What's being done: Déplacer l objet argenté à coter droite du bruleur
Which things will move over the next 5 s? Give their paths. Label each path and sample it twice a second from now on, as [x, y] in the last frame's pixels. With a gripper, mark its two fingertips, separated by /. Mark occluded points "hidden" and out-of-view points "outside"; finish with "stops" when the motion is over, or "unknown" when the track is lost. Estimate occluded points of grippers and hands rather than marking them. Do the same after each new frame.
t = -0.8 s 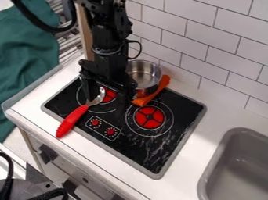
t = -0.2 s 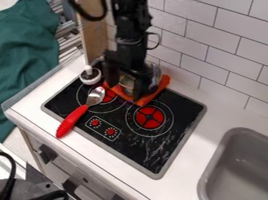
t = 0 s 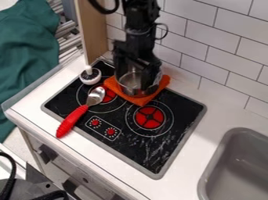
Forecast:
silver pot: [137, 78] [137, 78] [135, 77] [132, 76] [124, 79] [112, 93] [121, 119] [133, 137] [140, 142] [145, 144] [149, 147]
black robot gripper: [119, 78]/[144, 90] [134, 82]/[158, 93] [141, 85]/[157, 96] [144, 87]/[152, 93] [141, 90]/[147, 95] [133, 105]/[138, 109] [144, 134]/[150, 139] [154, 154]/[161, 160] [160, 158]/[167, 165] [165, 161]/[173, 169] [164, 158]/[181, 169]

